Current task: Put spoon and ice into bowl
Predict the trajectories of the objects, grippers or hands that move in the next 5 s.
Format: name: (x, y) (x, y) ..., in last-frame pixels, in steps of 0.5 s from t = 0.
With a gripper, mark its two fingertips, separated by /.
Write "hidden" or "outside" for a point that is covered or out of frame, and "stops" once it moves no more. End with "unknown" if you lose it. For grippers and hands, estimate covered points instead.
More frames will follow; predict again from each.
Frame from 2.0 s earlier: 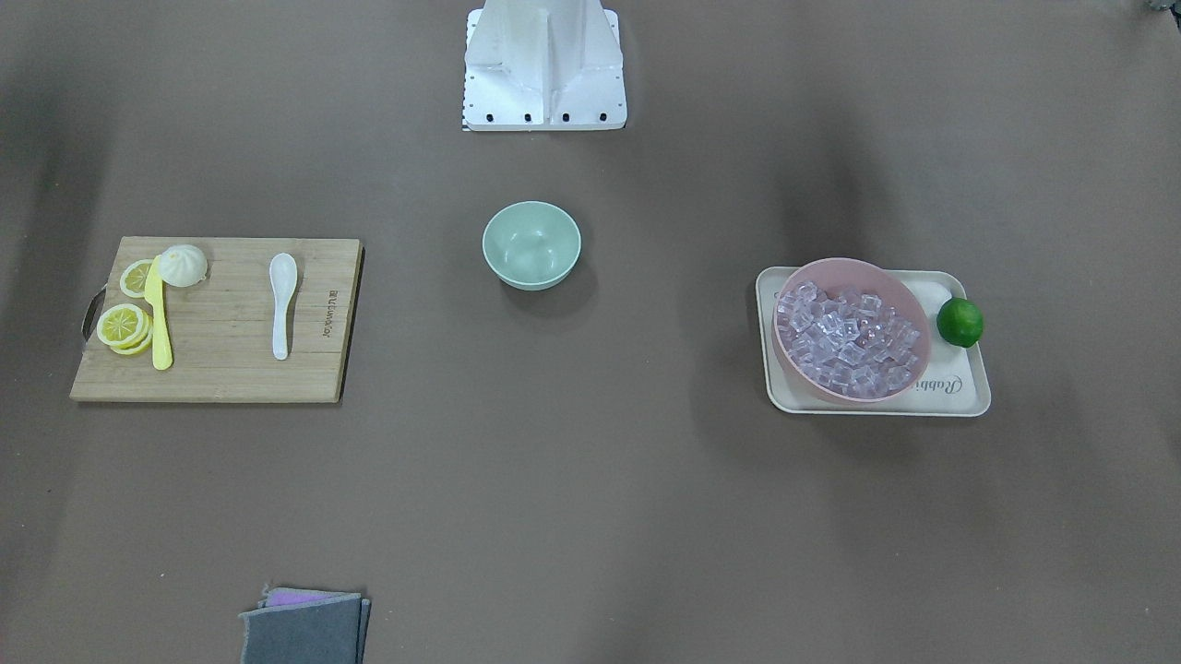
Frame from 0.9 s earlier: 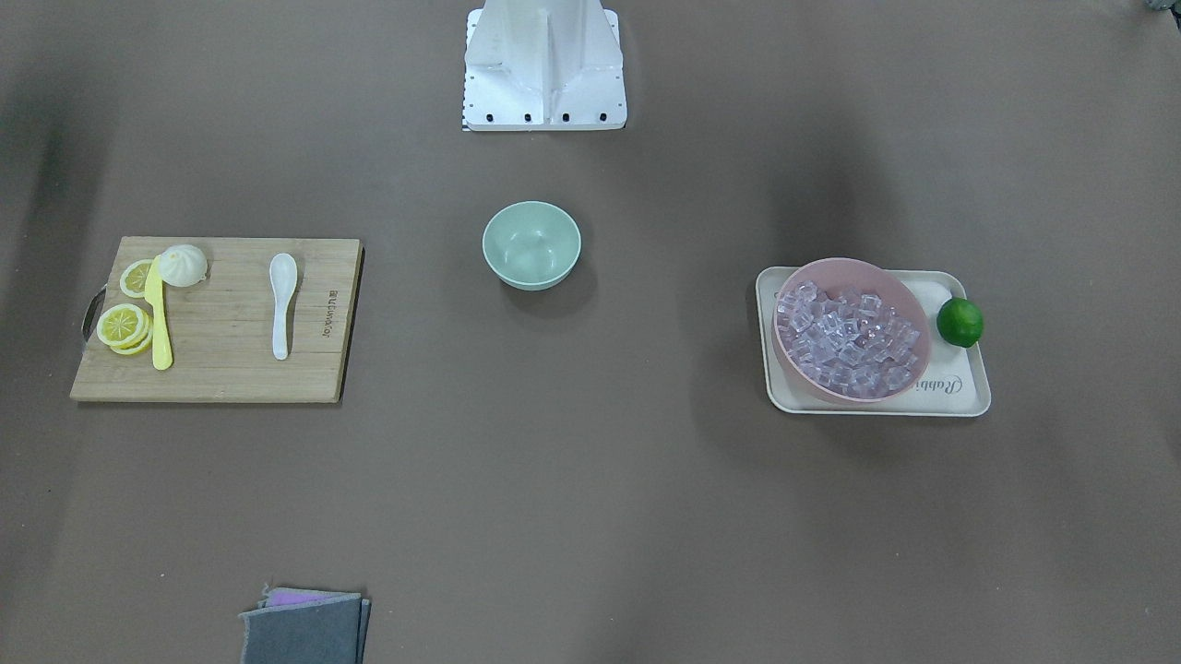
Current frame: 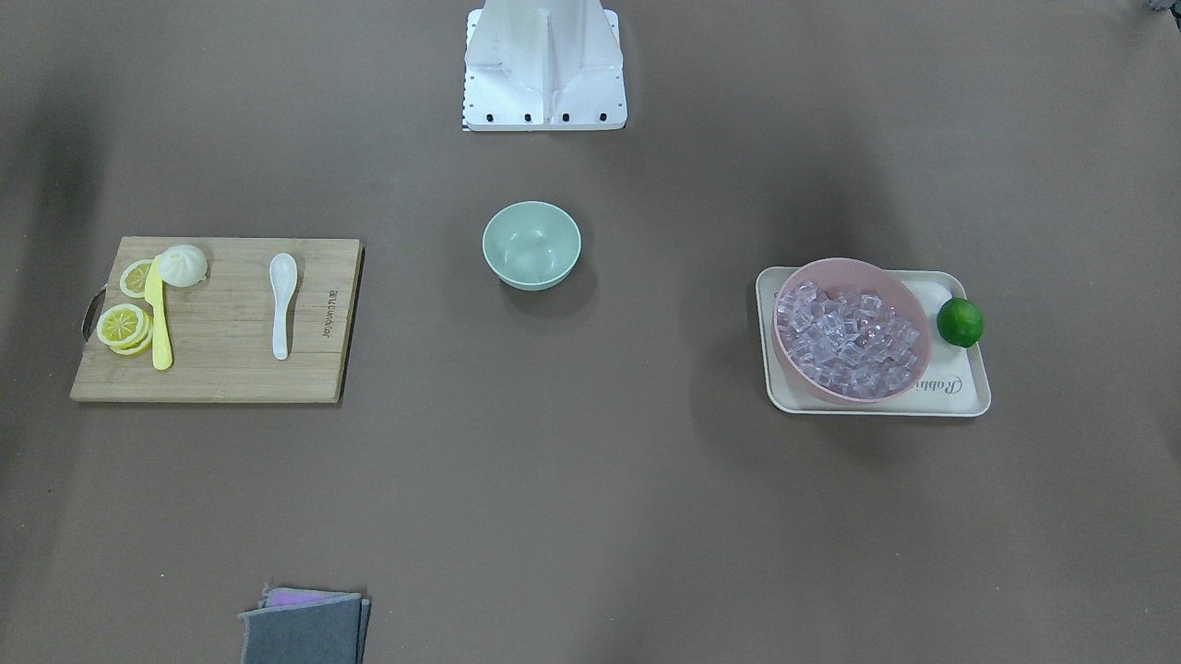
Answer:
clear ice cube: (869, 304) (869, 304) (869, 304) (869, 304) (869, 304) (869, 304) (869, 304) (869, 304) (866, 304) (812, 293) (730, 276)
robot's left gripper: outside outside/(1146, 270) (1074, 309)/(997, 272) (955, 314)/(887, 284) (915, 316)/(861, 294) (901, 320)/(855, 301) (891, 319)/(848, 301) (889, 315)/(855, 302) (879, 311)/(858, 302) (853, 294)/(832, 284) (744, 286)/(724, 275)
robot's right gripper: outside outside outside (27, 275)/outside stops

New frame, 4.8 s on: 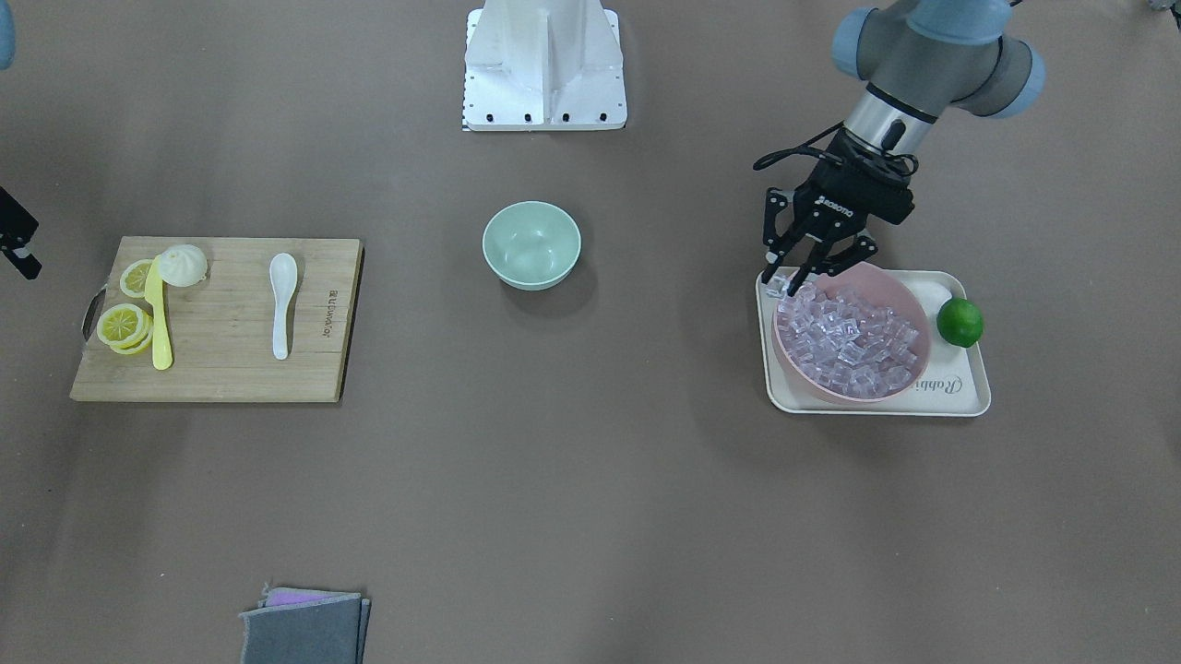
clear ice cube: (777, 286) (642, 257) (563, 234) (537, 234) (528, 242) (520, 249) stops
robot's left gripper: (790, 293)/(769, 282) (653, 264)/(633, 254) (557, 237)/(538, 227) (552, 240)/(530, 228) (582, 220)/(525, 183) (772, 289)/(708, 259) (1106, 315)/(1021, 289) outside outside stops
robot's right gripper: (31, 276)/outside (35, 276)/outside (39, 277)/outside (43, 278)/outside (65, 281)/outside (130, 289)/(48, 298) (203, 294)/(126, 300) (239, 292)/(164, 299) (285, 310)/(218, 315) (294, 320)/(246, 323) (298, 320)/(257, 323)

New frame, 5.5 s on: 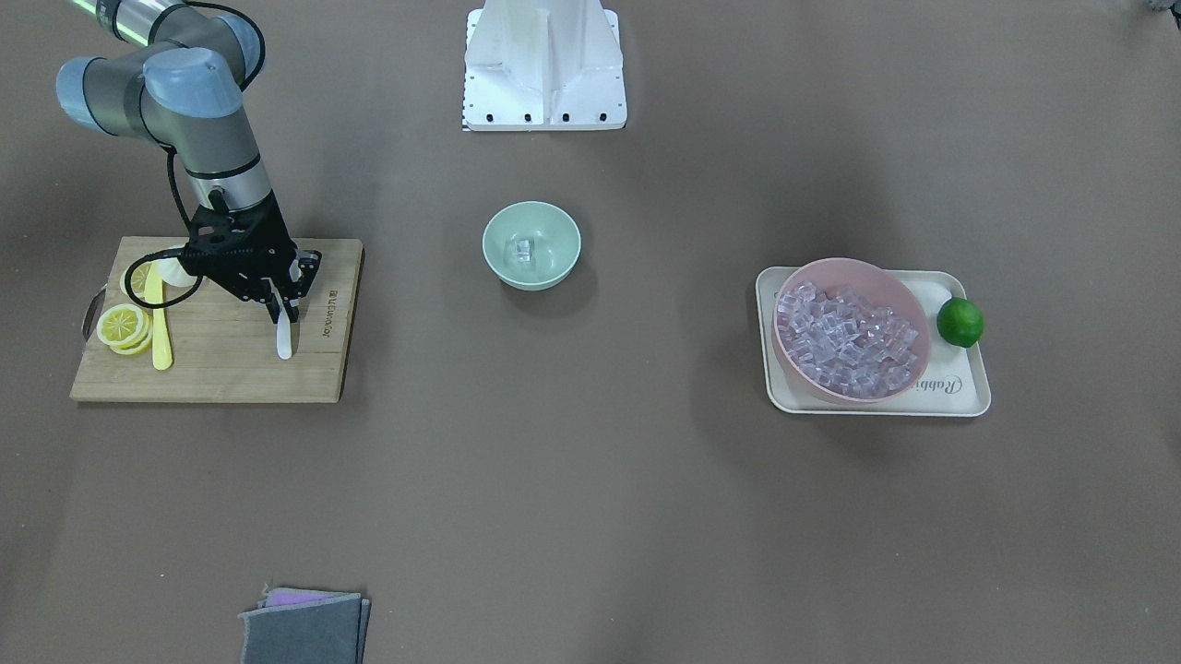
white spoon: (284, 301) (348, 284) (411, 268) (451, 262) (482, 260) (514, 257) (526, 256) stops
robot's right gripper: (292, 322)/(280, 323) (332, 319)/(320, 319) (408, 292)/(397, 289) (477, 251)/(467, 246) (509, 256)/(500, 251) (514, 262)/(502, 256) (528, 276)/(471, 255) (465, 306)/(396, 288) (316, 309)/(234, 307) (84, 298)/outside outside

